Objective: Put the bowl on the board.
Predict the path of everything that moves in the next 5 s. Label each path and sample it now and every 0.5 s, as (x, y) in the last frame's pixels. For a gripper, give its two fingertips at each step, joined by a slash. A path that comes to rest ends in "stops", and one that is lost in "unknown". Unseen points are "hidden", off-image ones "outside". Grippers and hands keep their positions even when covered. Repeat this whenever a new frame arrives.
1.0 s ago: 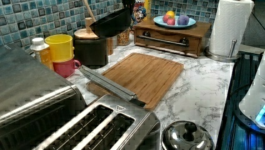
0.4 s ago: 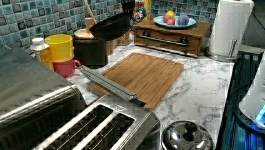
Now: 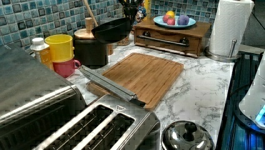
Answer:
black bowl: (111, 31) (135, 41) (148, 47) (148, 51) (149, 55) (151, 57) stops
black robot gripper: (128, 24)/(131, 24) (149, 36)/(152, 36) (161, 43)/(164, 44) (161, 47)/(164, 48) (162, 52)/(166, 53) (158, 50)/(168, 52) (156, 44)/(166, 44) (155, 45)/(165, 45) (154, 46)/(163, 46) stops

